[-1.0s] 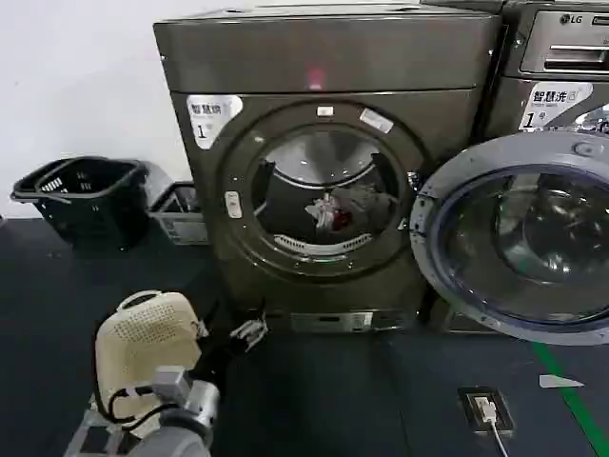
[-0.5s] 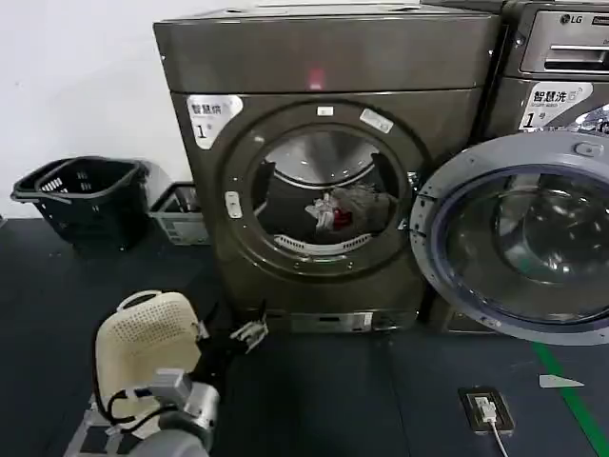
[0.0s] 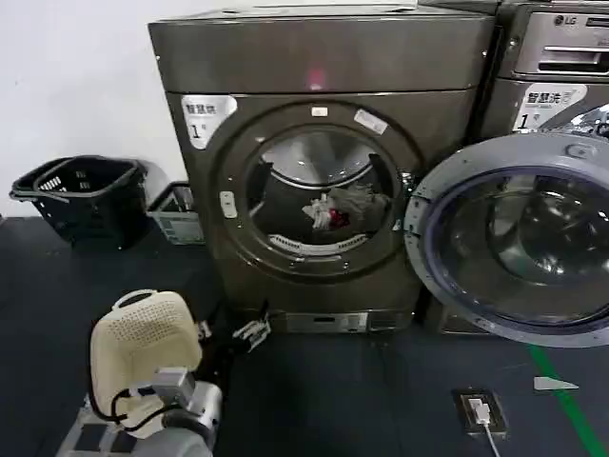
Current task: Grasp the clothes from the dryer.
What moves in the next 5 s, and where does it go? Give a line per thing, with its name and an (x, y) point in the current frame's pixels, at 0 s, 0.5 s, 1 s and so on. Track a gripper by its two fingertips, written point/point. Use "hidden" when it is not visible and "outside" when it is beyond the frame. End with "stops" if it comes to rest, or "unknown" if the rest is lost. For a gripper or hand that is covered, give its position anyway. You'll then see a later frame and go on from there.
bundle of grey, white and red clothes: (344, 208) (324, 208) (305, 209) (292, 209) (285, 208) (285, 218) (284, 227) (285, 237) (282, 249) (281, 265) (280, 283)
black two-finger gripper: (220, 302)/(266, 300) (218, 300)/(265, 298) (217, 299)/(263, 297) (214, 298)/(261, 296) (211, 294)/(259, 292) stops

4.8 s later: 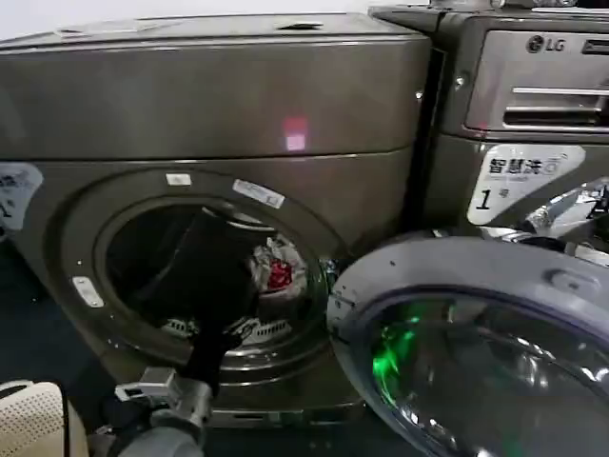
bundle of grey, white and red clothes: (279, 276) (281, 292) (281, 306) (282, 316) (282, 316) (282, 316) (282, 316) (283, 319) (286, 322) (285, 325) (271, 316)
black two-finger gripper: (208, 296)/(257, 294) (209, 294)/(257, 292) (211, 284)/(255, 282) (217, 272)/(257, 271) (236, 262)/(270, 264) (248, 272)/(279, 276) (260, 283)/(287, 288) (265, 290)/(291, 295) (277, 297)/(290, 299) (279, 298)/(288, 300) (269, 291)/(278, 292)

